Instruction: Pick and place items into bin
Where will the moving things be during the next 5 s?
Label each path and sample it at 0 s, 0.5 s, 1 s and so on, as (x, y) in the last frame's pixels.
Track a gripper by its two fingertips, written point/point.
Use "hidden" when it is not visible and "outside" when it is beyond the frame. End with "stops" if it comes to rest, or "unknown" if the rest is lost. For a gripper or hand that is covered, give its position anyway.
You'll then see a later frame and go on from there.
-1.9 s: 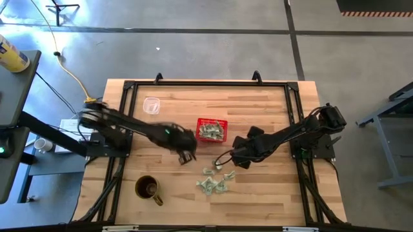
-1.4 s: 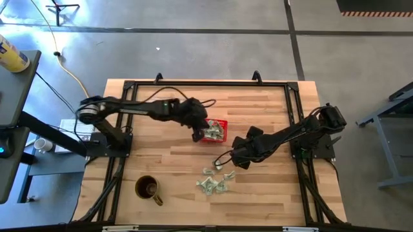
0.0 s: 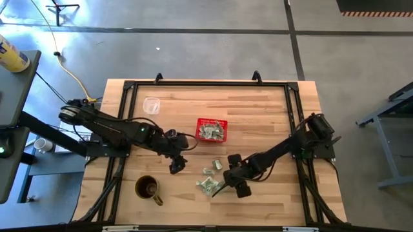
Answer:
crumpled dollar bill: (208, 171) (208, 171) (208, 171) (208, 171) hidden hidden hidden hidden (212, 129) stops
robot's left gripper: (185, 149)/(188, 161) (186, 148)/(189, 160) (195, 152)/(197, 164) (207, 163)/(209, 175) (209, 167)/(208, 176) (207, 154)/(207, 156) (213, 126)/(213, 127) (206, 129)/(206, 141) (189, 133)/(188, 148) (180, 132)/(178, 145) (174, 128)/(174, 140)
robot's right gripper: (232, 181)/(230, 173) (227, 152)/(227, 151) (215, 127)/(218, 122) (233, 134)/(237, 124) (238, 146)/(242, 137) (241, 141)/(245, 132) (243, 146)/(246, 136) (225, 156)/(226, 146) (214, 167)/(218, 157) (214, 165)/(218, 158) (225, 156)/(226, 156)

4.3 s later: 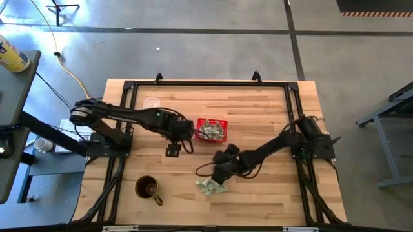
crumpled dollar bill: (202, 185) (202, 185) (202, 185) (202, 185) (202, 185) (202, 185) (202, 180) hidden (209, 130) stops
robot's left gripper: (183, 134)/(181, 147) (175, 129)/(174, 140) (176, 128)/(176, 139) (186, 143)/(186, 155) (202, 168)/(198, 180) (202, 179)/(197, 189) (202, 176)/(200, 179) (205, 141)/(205, 142) (204, 119)/(204, 130) (187, 135)/(186, 149) (188, 143)/(187, 155)
robot's right gripper: (214, 165)/(220, 156) (222, 162)/(222, 161) (218, 125)/(219, 125) (211, 131)/(215, 122) (224, 144)/(228, 129) (229, 155)/(235, 140) (233, 147)/(240, 132) (240, 120)/(248, 106) (235, 128)/(240, 114) (227, 177)/(224, 161) (223, 188)/(219, 174)

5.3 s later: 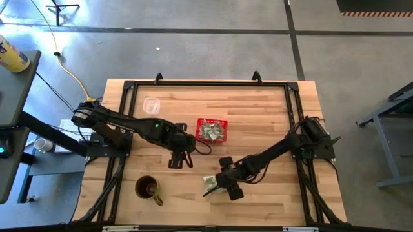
crumpled dollar bill: (221, 186) (217, 178) (213, 169) (213, 169) (213, 169) (210, 132) stops
robot's left gripper: (187, 144)/(186, 155) (188, 142)/(187, 153) (188, 139)/(188, 150) (188, 139)/(188, 150) (188, 139)/(188, 150) (188, 139)/(188, 150) (192, 155)/(191, 166) (198, 158)/(201, 169) (198, 170)/(202, 181) (201, 171)/(204, 182) (199, 166)/(200, 169)
robot's right gripper: (224, 186)/(221, 177) (219, 165)/(219, 164) (216, 175)/(216, 166) (212, 178)/(217, 167) (214, 171)/(216, 166) (216, 141)/(216, 141) (216, 133)/(220, 126) (227, 139)/(235, 129) (229, 142)/(238, 132) (237, 140)/(245, 130) (241, 137)/(250, 127)

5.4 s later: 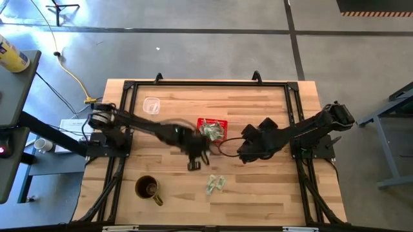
robot's left gripper: (201, 156)/(201, 157) (209, 124)/(210, 126) (197, 125)/(201, 135) (175, 126)/(178, 131) (168, 129)/(171, 131) (171, 127)/(174, 130) (173, 128)/(176, 130) (173, 128)/(176, 131) (173, 127)/(176, 130) (175, 131)/(177, 134) (193, 155)/(195, 161)
robot's right gripper: (248, 137)/(257, 127) (247, 140)/(255, 131) (239, 148)/(244, 138) (221, 130)/(224, 127) (215, 133)/(215, 133) (212, 127)/(212, 127) (206, 139)/(206, 139) (209, 133)/(209, 133) (206, 131)/(206, 131) (207, 147)/(208, 146) (226, 177)/(227, 164)

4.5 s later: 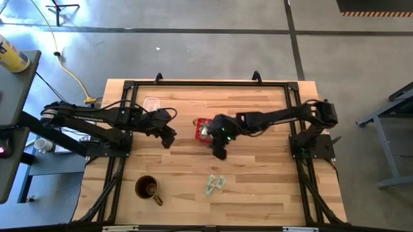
crumpled dollar bill: (221, 182) (221, 182) (221, 182) hidden hidden hidden hidden (214, 128) stops
robot's left gripper: (175, 131)/(177, 134) (193, 155)/(195, 161) (188, 170)/(189, 179) (188, 170)/(190, 178) (191, 163)/(193, 170) (194, 152)/(196, 159) (189, 152)/(191, 159) (198, 161)/(200, 168) (209, 168)/(215, 178) (207, 173)/(215, 180) (206, 176)/(213, 182)
robot's right gripper: (207, 147)/(208, 146) (226, 177)/(227, 164) (224, 193)/(220, 178) (222, 188)/(219, 175) (225, 176)/(225, 174) (223, 130)/(223, 130) (216, 128)/(219, 123) (239, 152)/(244, 144) (257, 161)/(263, 150) (267, 173)/(271, 162) (272, 178)/(276, 166)

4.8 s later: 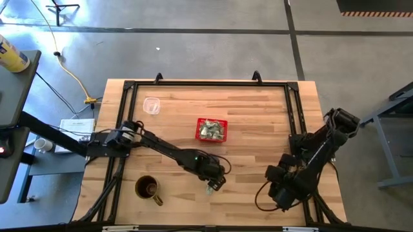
robot's left gripper: (207, 174)/(215, 181) (205, 177)/(209, 181) (213, 183)/(213, 184) (221, 150)/(221, 151) (213, 127)/(214, 128) (212, 124)/(214, 130) (206, 152)/(212, 162) (208, 181)/(216, 190) (207, 185)/(215, 193) (205, 186)/(209, 192) (212, 168)/(212, 169)
robot's right gripper: (272, 178)/(276, 167) (271, 177)/(275, 166) (270, 178)/(275, 167) (264, 178)/(267, 171) (263, 171)/(266, 166) (262, 167)/(264, 163) (263, 169)/(266, 165) (265, 177)/(267, 173) (262, 178)/(264, 174) (261, 178)/(263, 174) (259, 174)/(261, 170)

